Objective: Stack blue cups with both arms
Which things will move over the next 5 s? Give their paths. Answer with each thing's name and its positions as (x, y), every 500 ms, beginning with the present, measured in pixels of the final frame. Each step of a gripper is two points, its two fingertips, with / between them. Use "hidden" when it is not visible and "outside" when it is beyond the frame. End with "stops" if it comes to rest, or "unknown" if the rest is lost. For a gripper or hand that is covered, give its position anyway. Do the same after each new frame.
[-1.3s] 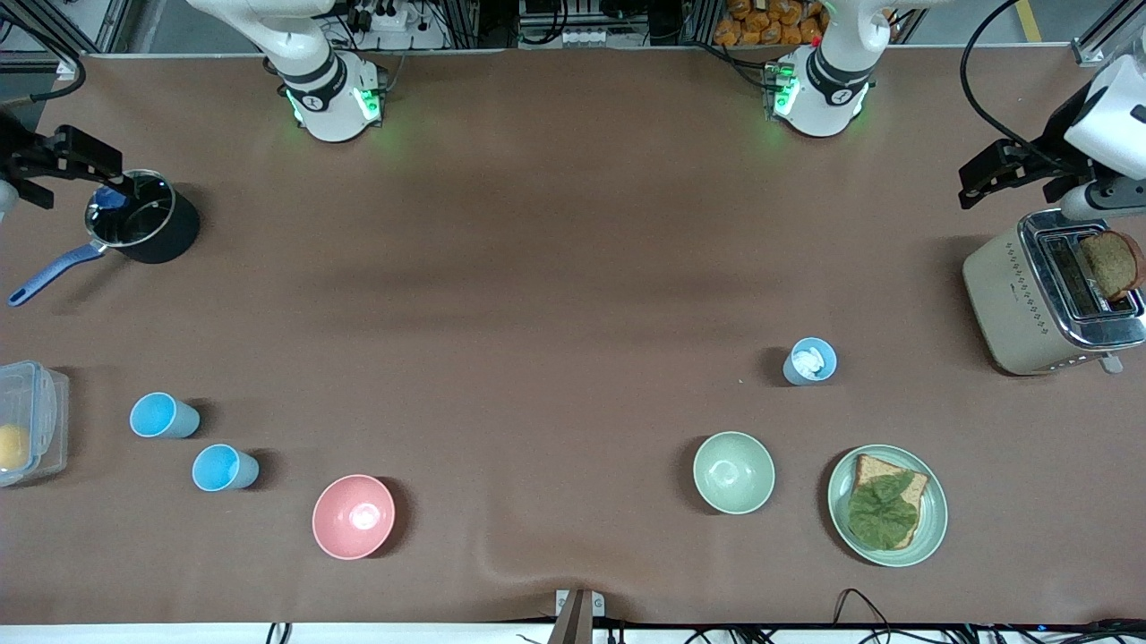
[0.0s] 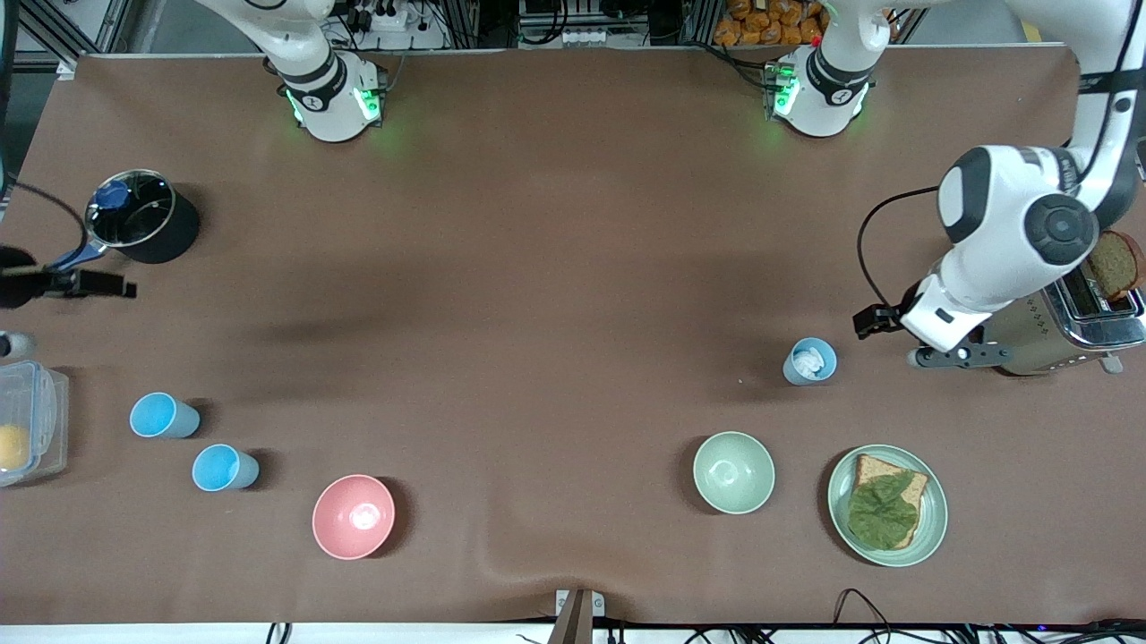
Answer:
blue cup with white contents: (809, 361) (809, 361) (809, 361) (764, 355) (695, 342) (575, 314) (548, 304) stops
blue cup: (163, 417) (163, 417) (163, 417) (163, 417) (164, 415) (167, 410) (204, 398) (307, 371) (412, 330) (509, 285) (528, 283)
robot's left gripper: (863, 335)/(917, 332) (828, 342)/(876, 341) (824, 357)/(852, 356) (810, 361)/(811, 361) (709, 340)/(711, 340) (592, 309)/(594, 308) (560, 298)/(565, 296) (552, 313)/(590, 298) (653, 307)/(708, 287) (807, 313)/(871, 299) (882, 296)/(951, 288)
robot's right gripper: (75, 292)/(133, 291) (96, 379)/(149, 373) (102, 416)/(155, 402) (113, 419)/(163, 407) (131, 418)/(162, 411) (147, 417)/(149, 416) (176, 405)/(178, 404) (287, 376)/(289, 375) (416, 318)/(418, 318) (498, 277)/(500, 278) (515, 279)/(517, 279)

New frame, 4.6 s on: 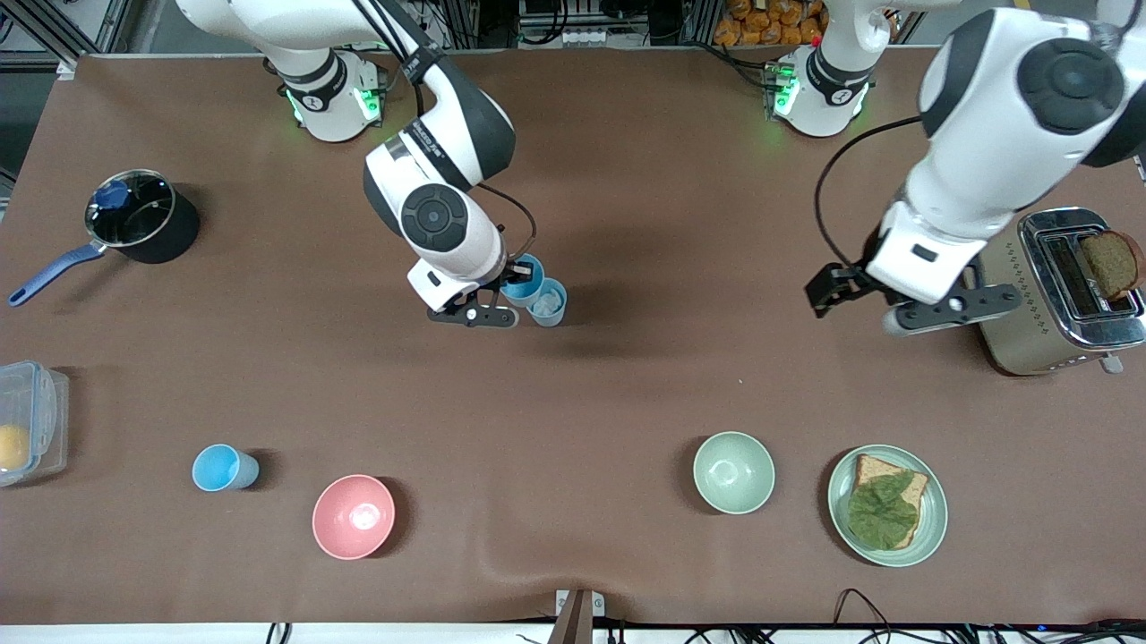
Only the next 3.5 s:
blue cup: (523, 279) (529, 284) (536, 289) stops
robot's left gripper: (821, 312)/(886, 300) (889, 293)/(959, 285) (924, 280)/(997, 274) (923, 278)/(996, 272) (935, 256)/(1010, 249) (952, 237)/(1029, 232) (961, 223)/(1038, 217) (982, 220)/(1060, 212)
robot's right gripper: (501, 278)/(503, 279) (517, 278)/(519, 278) (525, 277)/(527, 277) (518, 276)/(536, 278) (452, 287)/(503, 290) (262, 342)/(317, 339) (124, 279)/(193, 276) (51, 236)/(129, 231)

